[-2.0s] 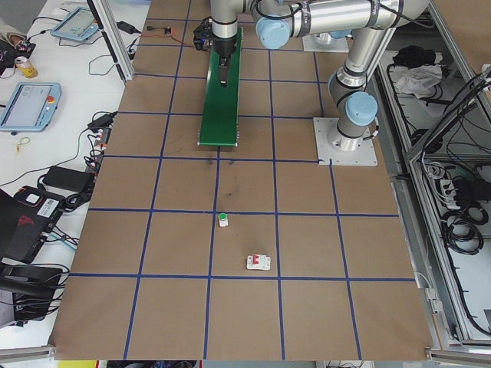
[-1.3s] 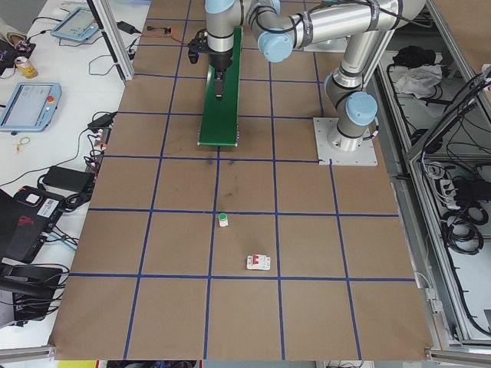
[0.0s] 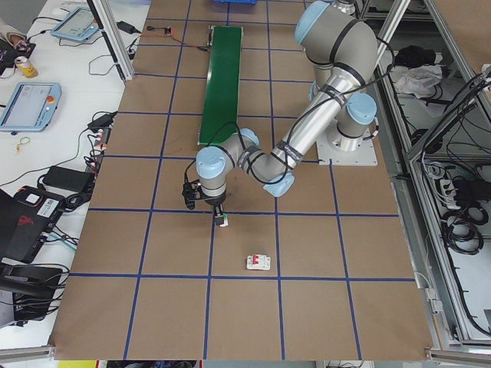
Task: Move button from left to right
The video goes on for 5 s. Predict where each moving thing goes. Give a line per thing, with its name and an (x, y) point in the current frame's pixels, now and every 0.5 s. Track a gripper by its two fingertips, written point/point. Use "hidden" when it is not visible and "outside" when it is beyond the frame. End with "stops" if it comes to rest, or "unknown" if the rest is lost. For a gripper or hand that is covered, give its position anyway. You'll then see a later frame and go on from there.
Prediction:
white push button with green cap: (222, 220) (222, 220) (223, 220) (224, 214) (220, 193) (207, 148) (210, 140) (213, 133) (215, 130) (216, 128) (217, 121)
right gripper: (219, 225)/(219, 215) (222, 227)/(220, 217) (225, 230)/(222, 219) (225, 221)/(223, 213) (220, 199)/(219, 193) (206, 154)/(207, 148) (208, 146)/(210, 140) (211, 139)/(212, 133) (213, 136)/(214, 129) (216, 131)/(217, 124) (222, 117)/(222, 110)

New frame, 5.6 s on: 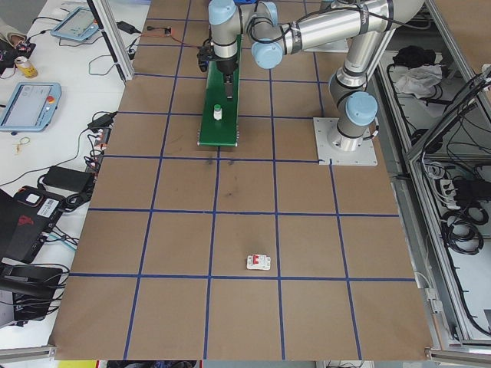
white push button with green cap: (218, 113) (218, 105) (219, 97) (220, 89) (220, 81) (221, 74) (222, 68) (222, 64) hidden hidden hidden
right gripper: (229, 100)/(229, 94) (231, 97)/(231, 91) (233, 94)/(233, 88) (234, 92)/(234, 86) stops

